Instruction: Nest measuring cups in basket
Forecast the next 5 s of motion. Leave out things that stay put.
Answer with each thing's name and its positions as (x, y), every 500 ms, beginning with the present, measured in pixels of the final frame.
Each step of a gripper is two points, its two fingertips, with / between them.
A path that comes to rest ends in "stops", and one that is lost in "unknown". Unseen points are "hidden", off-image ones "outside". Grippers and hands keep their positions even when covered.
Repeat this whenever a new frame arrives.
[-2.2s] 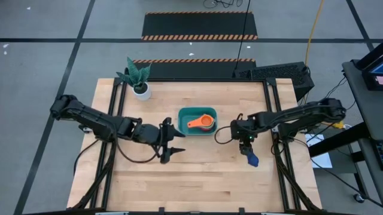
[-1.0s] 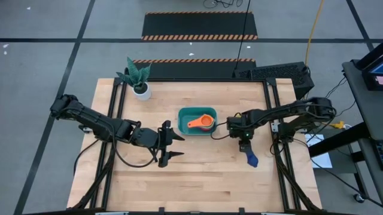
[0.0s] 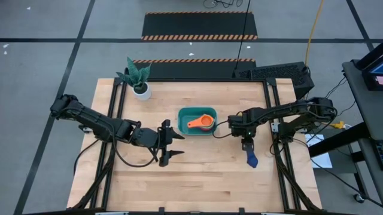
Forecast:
blue measuring cup: (251, 158) (252, 159) (252, 159) (252, 159) (250, 161) (241, 158) (230, 152) (219, 147) (209, 137) (200, 127) (188, 127)
robot's left gripper: (185, 138)/(184, 152) (184, 139)/(184, 152) (184, 139)/(184, 152) (184, 139)/(184, 152) (184, 139)/(184, 152) (184, 139)/(184, 152) (186, 138)/(185, 152) (189, 140)/(187, 154) (194, 134)/(194, 148) (178, 126)/(182, 141) (182, 128)/(185, 142)
robot's right gripper: (246, 144)/(246, 139) (251, 145)/(251, 140) (251, 146)/(251, 141) (252, 147)/(252, 143) (252, 147)/(252, 147) (243, 145)/(243, 145) (222, 153)/(222, 153) (228, 138)/(228, 138) (222, 127)/(222, 127) (213, 124)/(213, 124) (201, 124)/(201, 124)

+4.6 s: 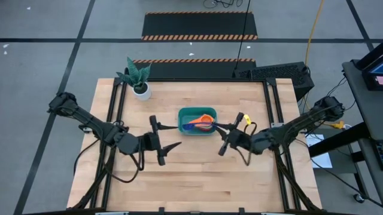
blue measuring cup: (198, 125) (186, 127) (180, 127) (178, 129) (176, 132) (171, 137) (167, 143) (170, 146) (175, 146) (177, 145) (193, 128)
robot's left gripper: (179, 127)/(182, 142) (182, 127)/(185, 141) (182, 122)/(184, 135) (182, 128)/(183, 132) (183, 130)/(183, 131) (176, 137)/(176, 137) (167, 144)/(167, 145) (175, 145)/(175, 145) (181, 147)/(181, 148) (183, 139)/(183, 144) (174, 128)/(173, 137)
robot's right gripper: (212, 123)/(212, 123) (198, 126)/(198, 126) (191, 127)/(191, 127) (188, 130)/(188, 130) (188, 132)/(188, 130) (188, 142)/(190, 135) (180, 144)/(181, 137) (179, 147)/(179, 140) (179, 146)/(179, 142) (181, 142)/(181, 142) (199, 124)/(199, 124)

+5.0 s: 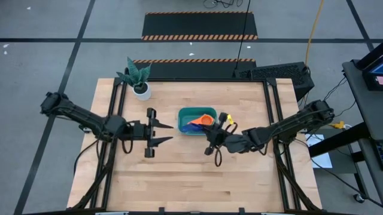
blue measuring cup: (193, 128) (195, 121) (194, 124) (194, 124) (194, 124) (194, 124) (195, 124) (197, 124) (199, 122) (201, 120) (202, 119)
robot's left gripper: (174, 128)/(173, 137) (177, 125)/(179, 134) (187, 122)/(188, 130) (187, 120)/(189, 128) (186, 117)/(188, 124) (187, 121)/(188, 122) (187, 123)/(187, 123) (189, 125)/(189, 125) (194, 121)/(194, 121) (196, 119)/(196, 120) (197, 118)/(197, 119)
robot's right gripper: (199, 124)/(199, 124) (204, 119)/(204, 119) (204, 123)/(204, 123) (204, 123)/(204, 123) (204, 122)/(204, 122) (204, 122)/(204, 122) (206, 123)/(207, 121) (218, 122)/(220, 119) (220, 125)/(221, 122) (217, 127)/(219, 124) (218, 128)/(219, 125)

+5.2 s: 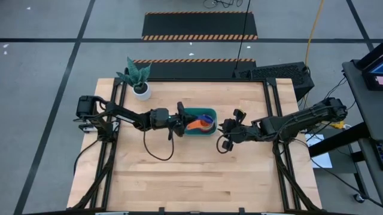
blue measuring cup: (202, 119) (200, 120) (197, 121) (194, 123) stops
teal basket: (197, 121) (195, 122) (193, 124) (191, 125) stops
orange measuring cup: (200, 123) (198, 124) (196, 125) (194, 126) stops
nested red and grey measuring cups: (203, 124) (201, 125) (199, 127) (197, 128) stops
robot's left gripper: (197, 118)/(197, 119) (196, 115)/(195, 119) (194, 115)/(194, 119) (193, 117)/(193, 122) (190, 119)/(189, 124) (191, 117)/(191, 122) (191, 109)/(190, 113) (199, 113)/(198, 117) (197, 111)/(195, 115) stops

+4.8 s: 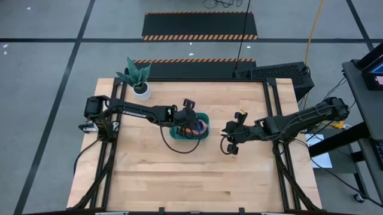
robot's left gripper: (194, 115)/(192, 119) (195, 111)/(194, 115) (194, 114)/(193, 116) (190, 116)/(190, 116) (189, 121)/(189, 121) (187, 115)/(187, 115) (185, 115)/(185, 116) (185, 122)/(185, 123) (185, 125)/(185, 125) (183, 119)/(183, 120) (176, 122)/(176, 122)

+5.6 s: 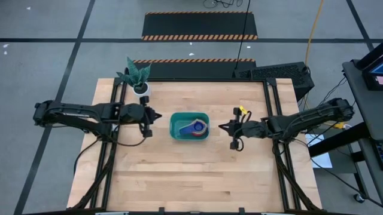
robot's right gripper: (218, 126)/(218, 125) (224, 128)/(224, 128) (231, 125)/(231, 125) (235, 127)/(235, 127) (238, 127)/(238, 127) stops

